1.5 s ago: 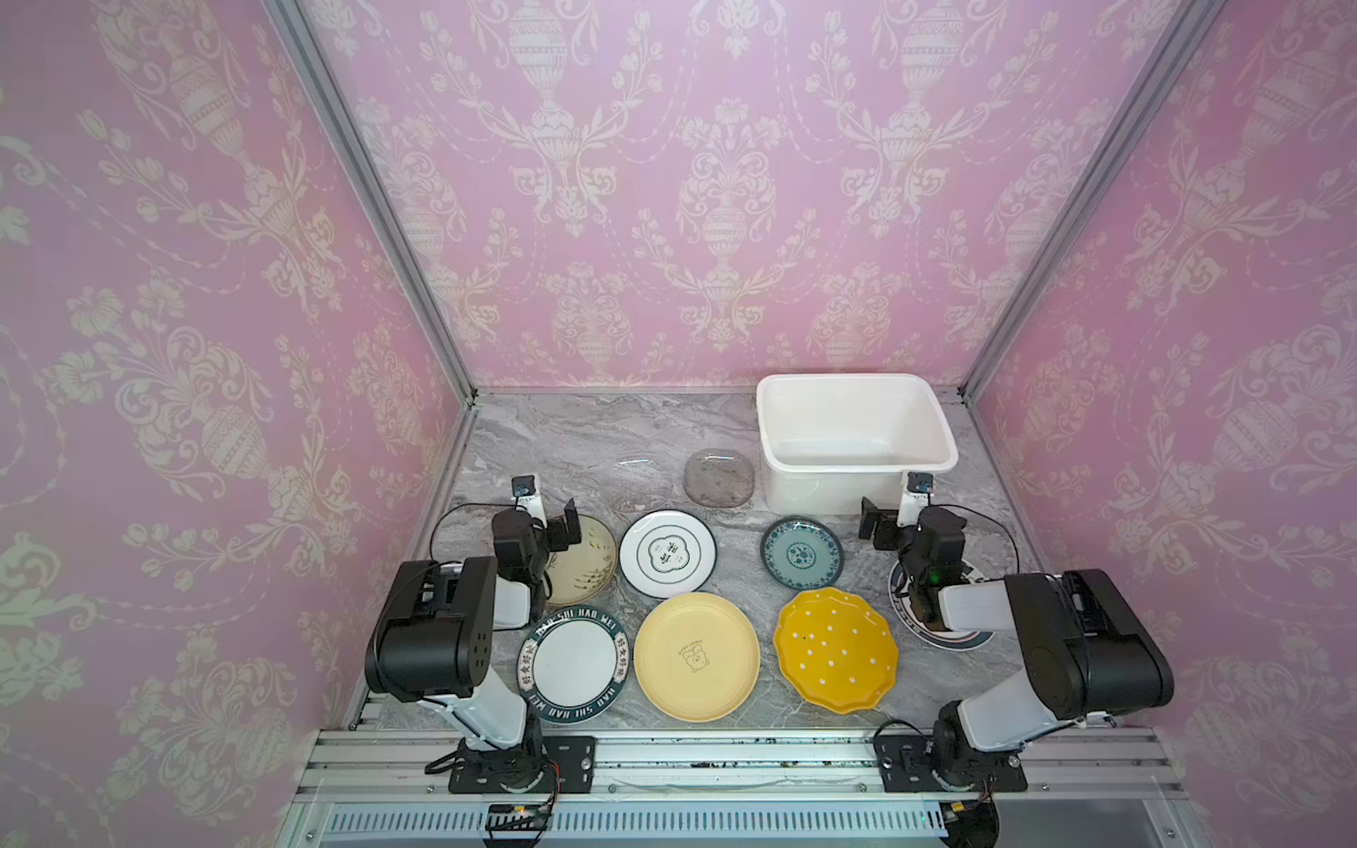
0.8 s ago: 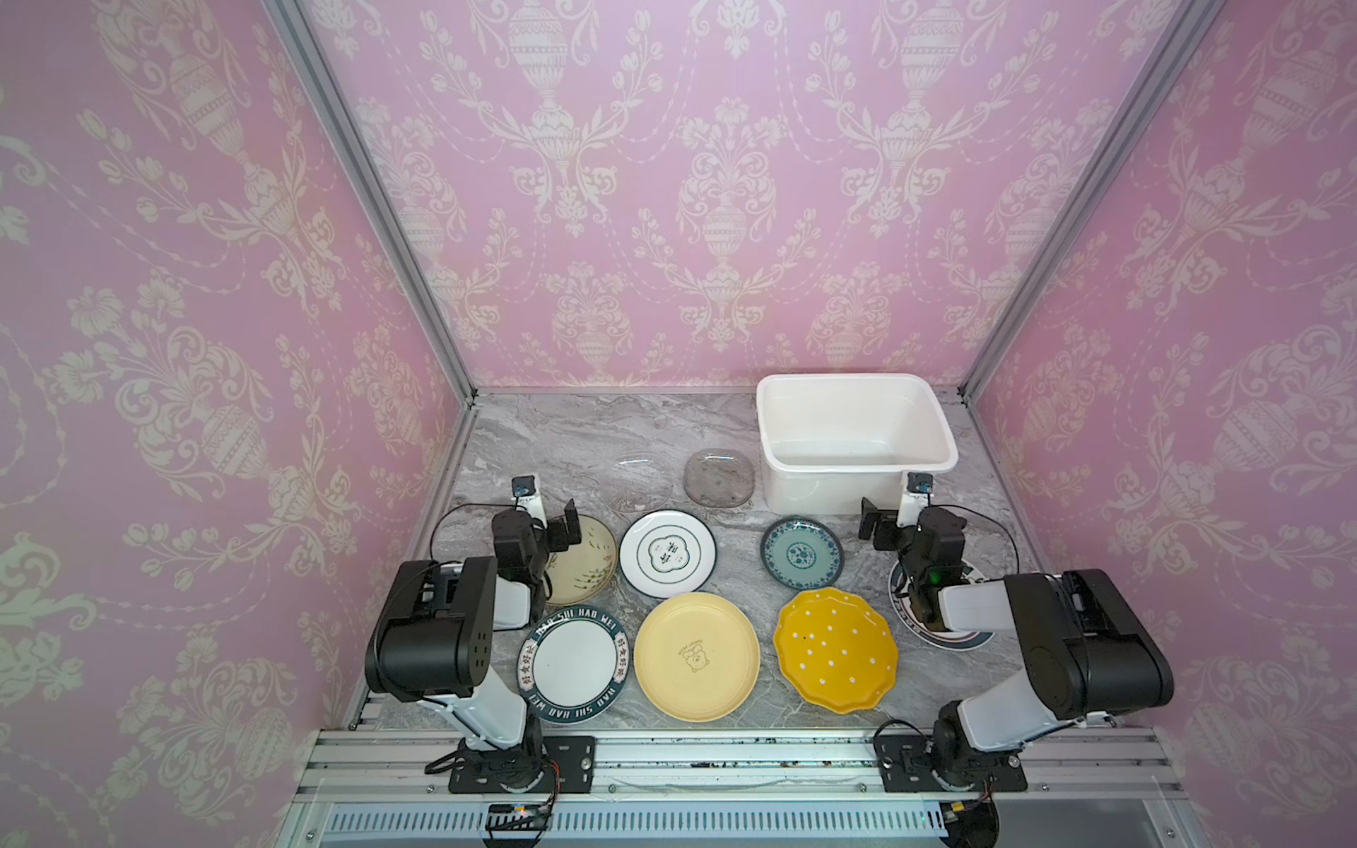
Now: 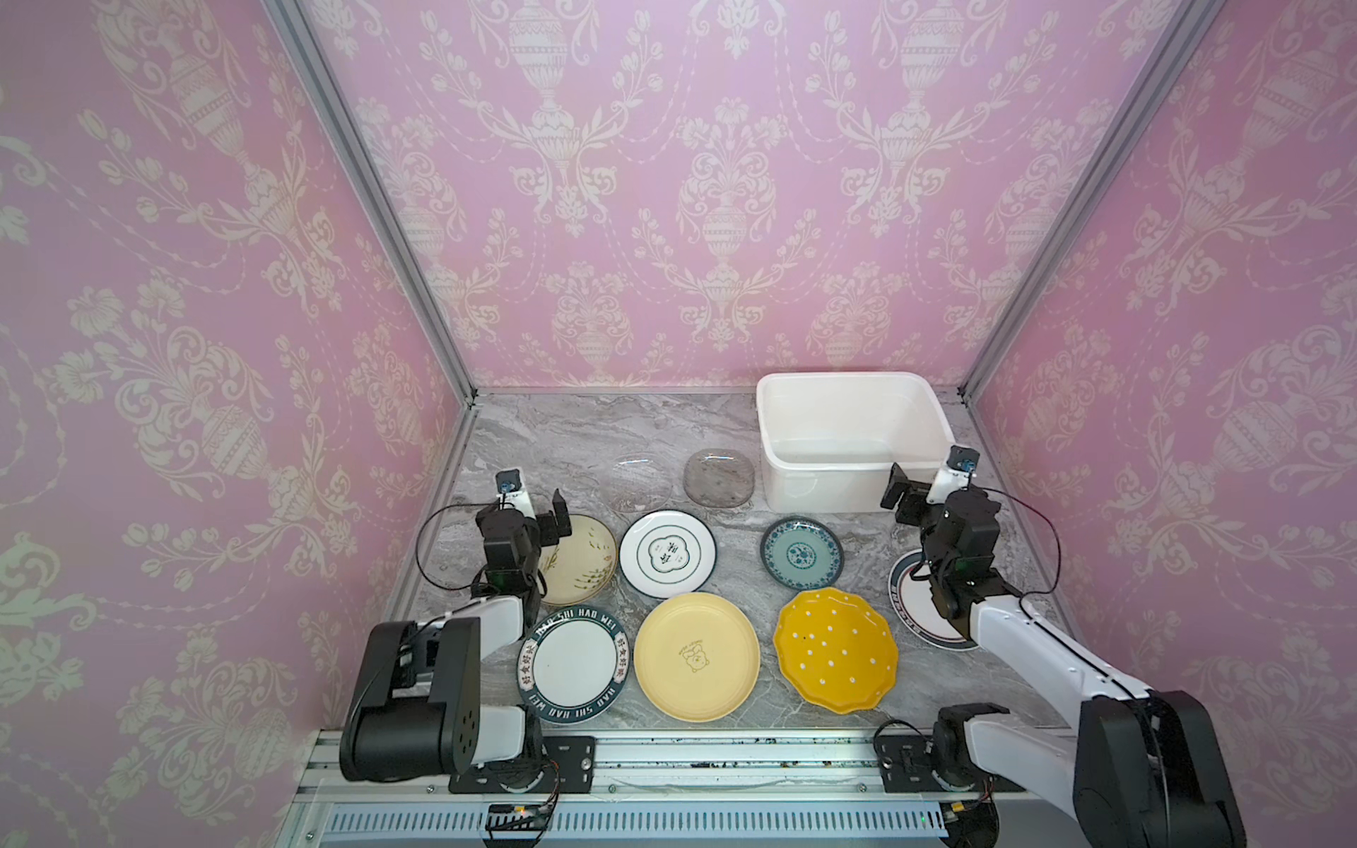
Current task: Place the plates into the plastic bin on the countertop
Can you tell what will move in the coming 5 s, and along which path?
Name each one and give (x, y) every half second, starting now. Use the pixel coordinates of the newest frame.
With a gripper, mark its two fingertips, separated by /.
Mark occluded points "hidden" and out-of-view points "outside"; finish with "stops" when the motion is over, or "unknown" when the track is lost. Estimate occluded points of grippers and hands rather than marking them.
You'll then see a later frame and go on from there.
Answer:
pale yellow plate: (695, 655) (695, 655) (695, 655) (695, 655) (695, 655) (695, 655) (695, 657) (696, 654) (701, 614) (707, 602) (728, 560)
robot's left gripper: (502, 498)/(556, 490) (460, 519)/(511, 487) (549, 594)/(593, 567) (606, 634)/(656, 620) (616, 674)/(660, 655) (633, 676)/(670, 656) (634, 683)/(669, 660) (634, 680)/(669, 657) (650, 647)/(675, 632) (671, 615)/(677, 611) (689, 584)/(694, 579)
robot's right gripper: (896, 463)/(952, 474) (921, 447)/(953, 480) (820, 527)/(856, 542) (741, 603)/(785, 595) (727, 628)/(762, 619) (725, 634)/(750, 627) (731, 632)/(741, 629) (743, 630)/(744, 630) (754, 592)/(754, 592) (756, 591)/(757, 590) (763, 551)/(778, 553)

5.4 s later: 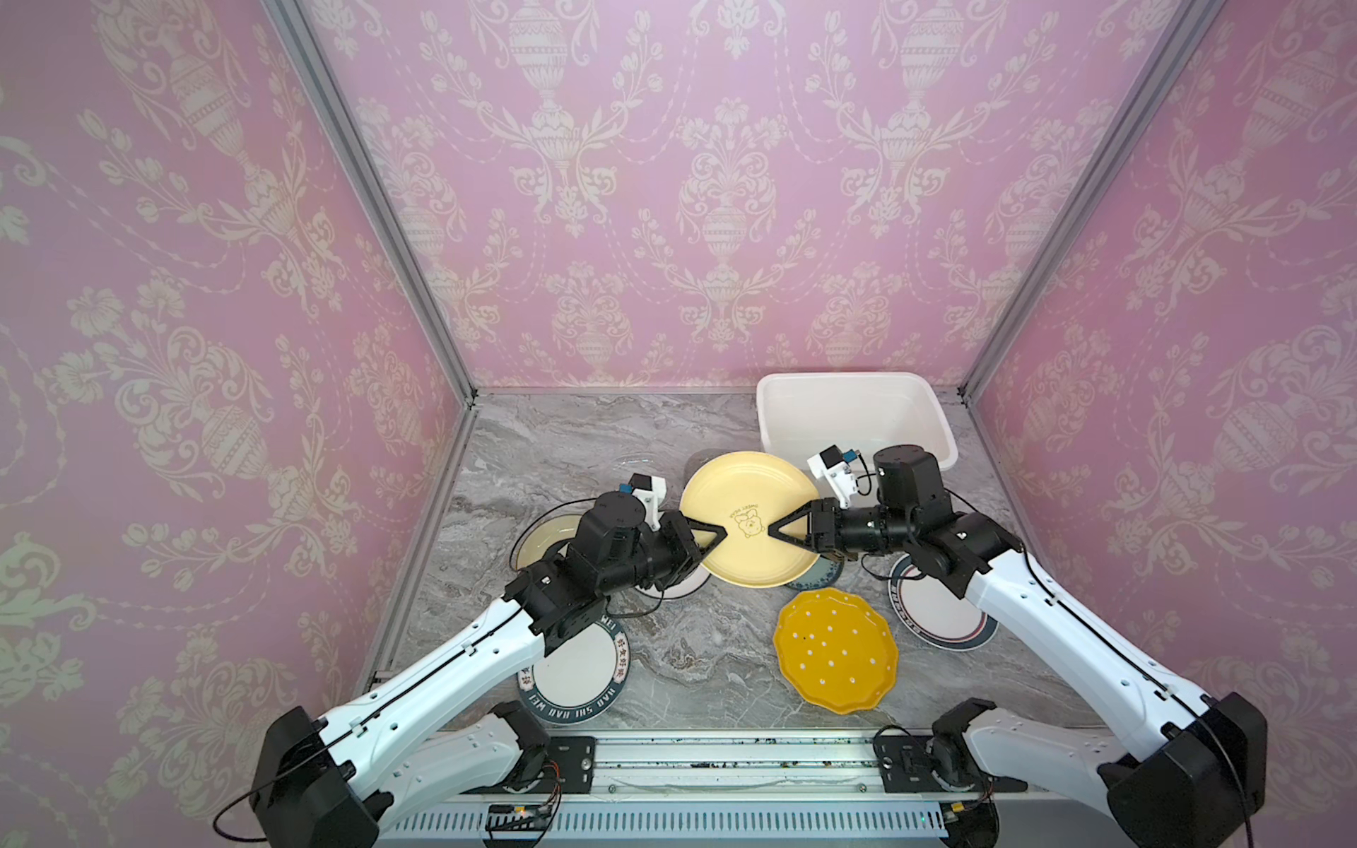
pale yellow plate: (749, 519) (759, 507) (778, 478) (803, 428) (822, 403) (831, 403) (825, 419) (818, 435) (816, 443) stops
robot's left gripper: (721, 537)/(726, 532) (730, 527)/(734, 522) (728, 528)/(740, 513) (687, 508)/(707, 489) (692, 516)/(717, 499) (694, 511)/(720, 492) (695, 520)/(722, 501) (708, 528)/(736, 508) (717, 525)/(745, 505) stops
robot's right gripper: (770, 529)/(779, 534) (787, 510)/(791, 515) (804, 492)/(807, 496) (842, 421)/(847, 424) (847, 407)/(852, 410) (858, 409)/(864, 412) (845, 427)/(850, 429) (832, 440)/(837, 441) (827, 446)/(840, 449) (831, 448)/(855, 452) (836, 454)/(867, 457)

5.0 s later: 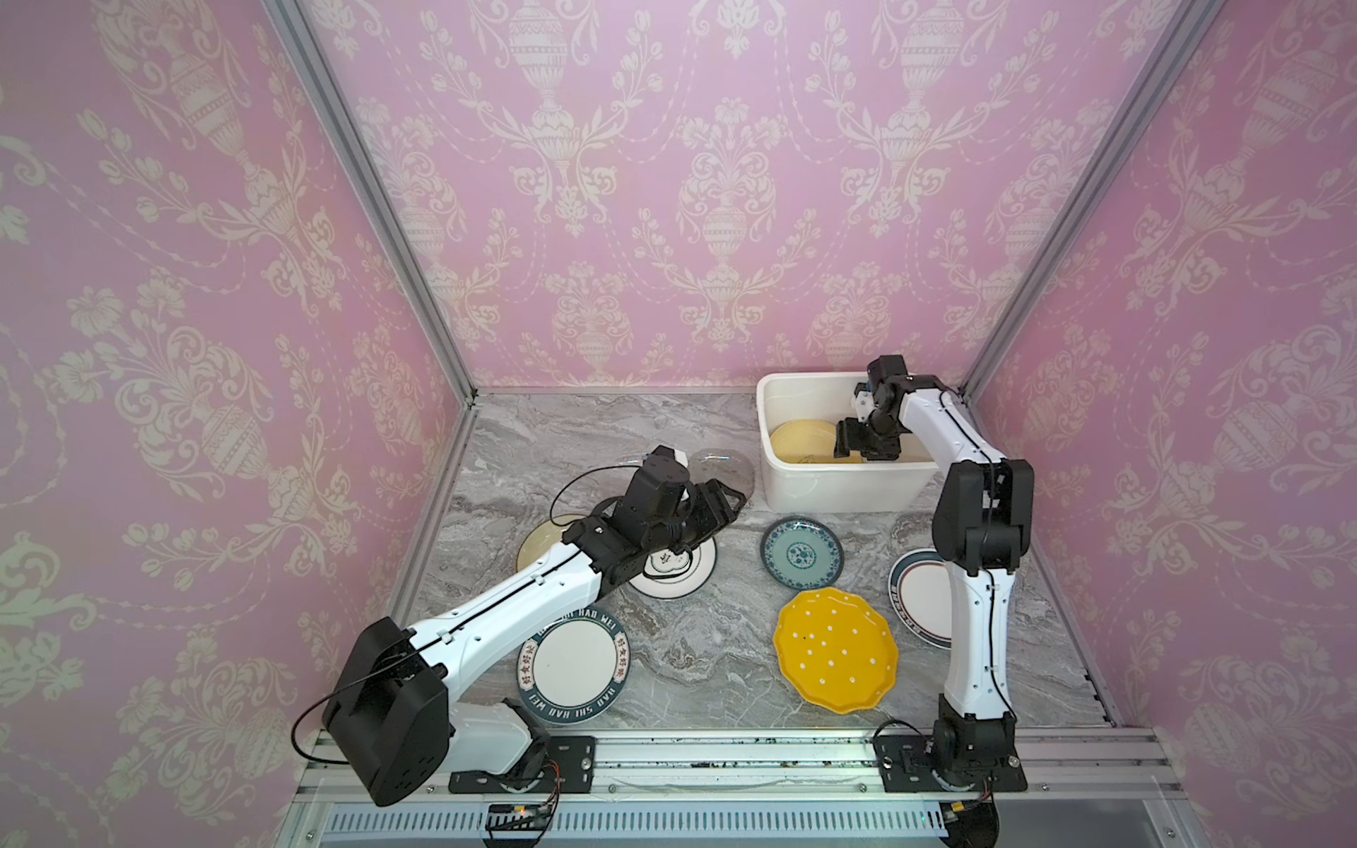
yellow polka-dot plate: (835, 649) (835, 649) (835, 649) (835, 649) (835, 649) (835, 649) (835, 649) (814, 644) (799, 638) (792, 632) (789, 624)
robot's left gripper: (718, 518)/(744, 499) (718, 520)/(746, 503) (698, 542)/(731, 529) (736, 590)/(773, 583) (743, 627)/(791, 613) (750, 642)/(801, 622) (762, 644)/(810, 624) (758, 653)/(800, 633) (741, 657)/(788, 631) stops
robot's right gripper: (836, 454)/(867, 457) (848, 443)/(896, 444) (873, 386)/(933, 389) (874, 534)/(931, 546) (861, 614)/(914, 638) (858, 620)/(909, 651) (846, 624)/(894, 656) (820, 620)/(863, 648) (801, 617)/(833, 640) (796, 607)/(819, 629) (793, 606)/(808, 623)

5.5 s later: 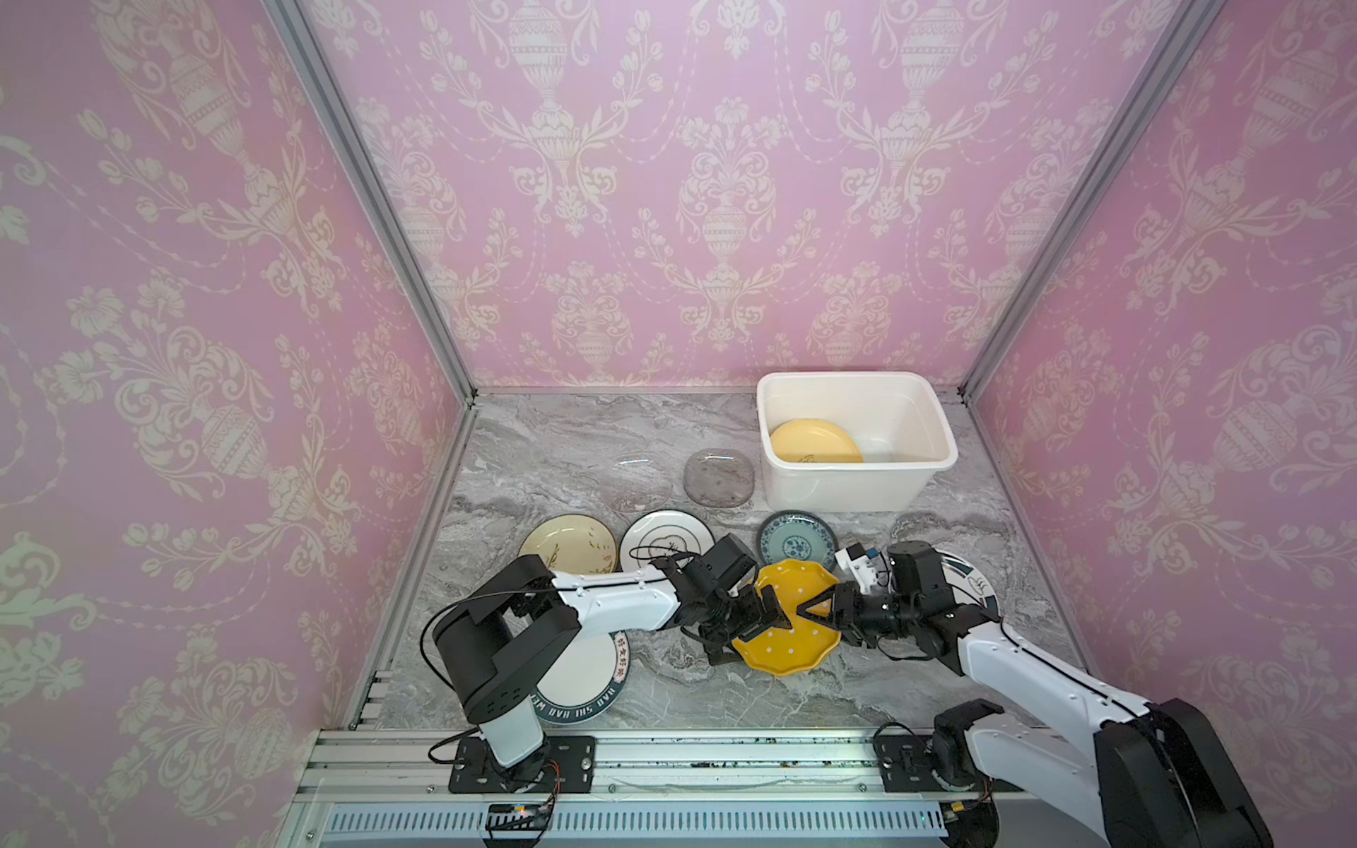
yellow polka-dot plate: (787, 617) (789, 567) (791, 517) (793, 462) (803, 401) (832, 397) (818, 411) (814, 422) (812, 432) (813, 439) (814, 444)
robot's left gripper: (745, 656)/(790, 627) (746, 655)/(791, 625) (716, 581)/(753, 549) (666, 582)/(703, 558) (668, 541)/(711, 523) (690, 482)/(739, 472) (714, 459)/(763, 447) (715, 448)/(763, 433) (719, 446)/(766, 431) (718, 452)/(766, 438) (715, 458)/(764, 444)
robot's right gripper: (796, 611)/(805, 620) (805, 622)/(810, 627) (816, 584)/(823, 588) (805, 443)/(813, 447) (825, 400)/(832, 406) (846, 395)/(853, 401) (830, 410)/(837, 415) (823, 422)/(830, 426) (817, 441)/(824, 446) (818, 441)/(833, 448) (822, 448)/(845, 456)

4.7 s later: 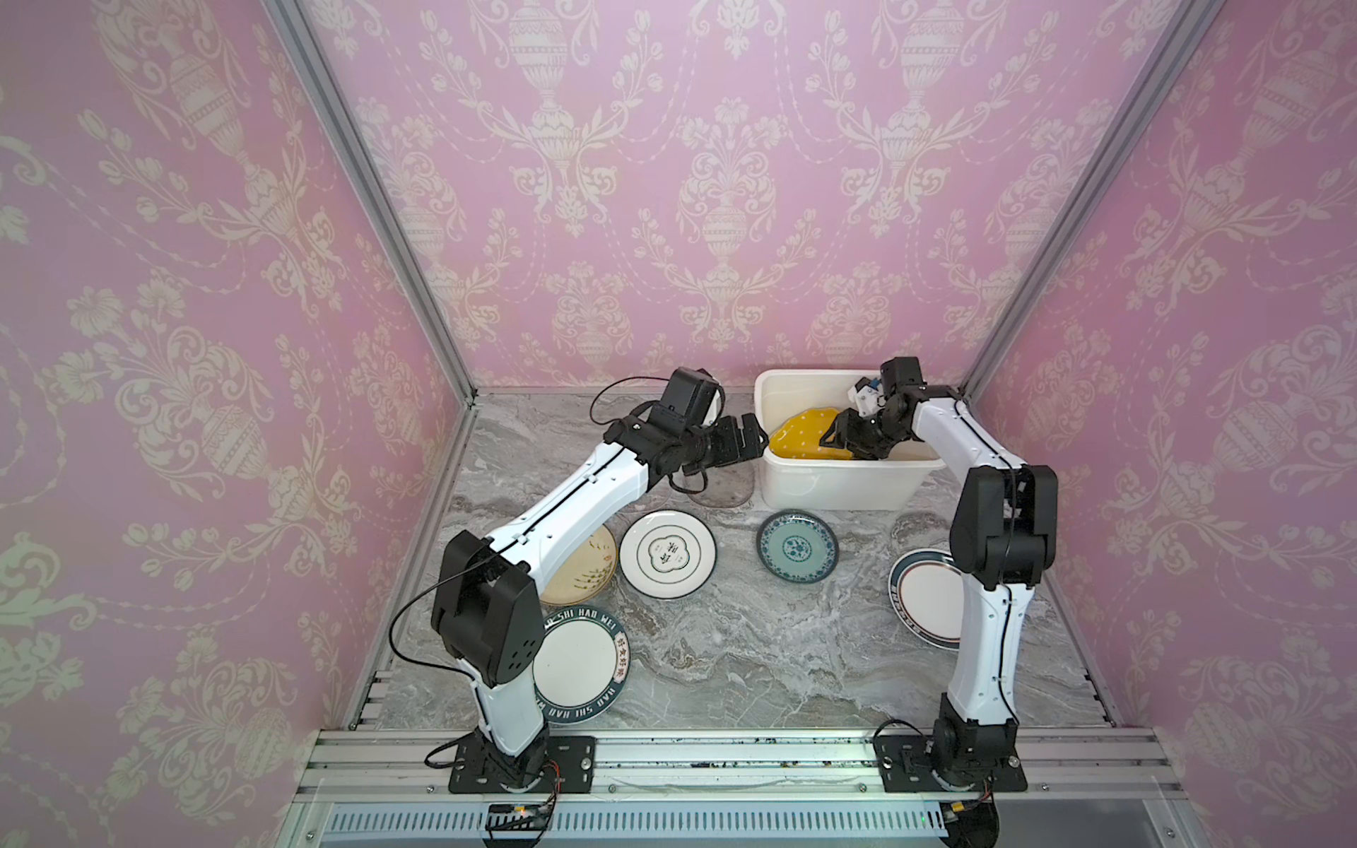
robot's left gripper: (717, 454)/(765, 440) (714, 459)/(762, 445) (712, 460)/(761, 446) (705, 458)/(755, 447) (664, 432)/(718, 424) (653, 454)/(705, 449) (731, 497)/(776, 506) (800, 537)/(842, 559) (843, 554)/(882, 567) (871, 559)/(912, 567) (873, 569)/(914, 570)
robot's right gripper: (821, 442)/(839, 450) (820, 454)/(847, 462) (816, 464)/(854, 471) (821, 463)/(866, 467) (844, 415)/(895, 422) (869, 401)/(918, 412) (944, 493)/(994, 528) (976, 545)/(1015, 595) (979, 561)/(1012, 614) (984, 574)/(1015, 627) (985, 574)/(1017, 627)

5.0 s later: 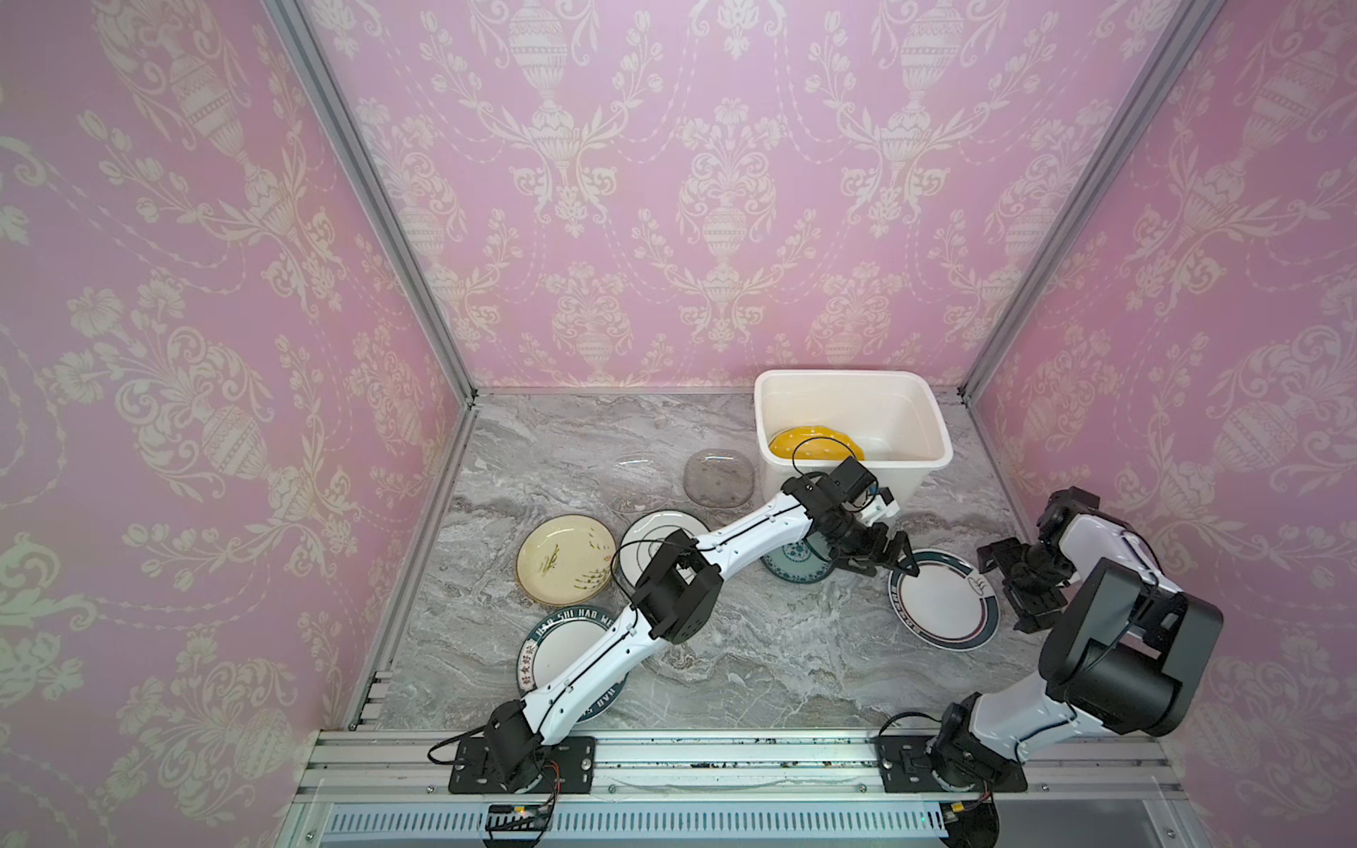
white plate with red and green rim: (944, 598) (943, 597) (942, 596) (942, 584) (941, 573) (940, 570) (939, 576) (914, 510) (888, 430) (860, 362) (850, 341)
robot's left gripper: (874, 569)/(915, 569) (884, 570)/(920, 566) (888, 570)/(921, 566) (891, 569)/(918, 565) (896, 567)/(912, 564) (898, 564)/(902, 564) (890, 576)/(892, 575) (888, 556)/(890, 556) (873, 491)/(876, 490) (801, 373)/(803, 371) (797, 368)/(799, 366)
robot's right gripper: (985, 574)/(1016, 627) (971, 575)/(1001, 628) (960, 582)/(988, 634) (947, 581)/(976, 629) (947, 583)/(972, 621) (946, 582)/(969, 616) (956, 562)/(991, 607) (977, 512)/(1011, 557) (1016, 391)/(1029, 438) (922, 405)/(937, 440) (883, 373)/(888, 401)

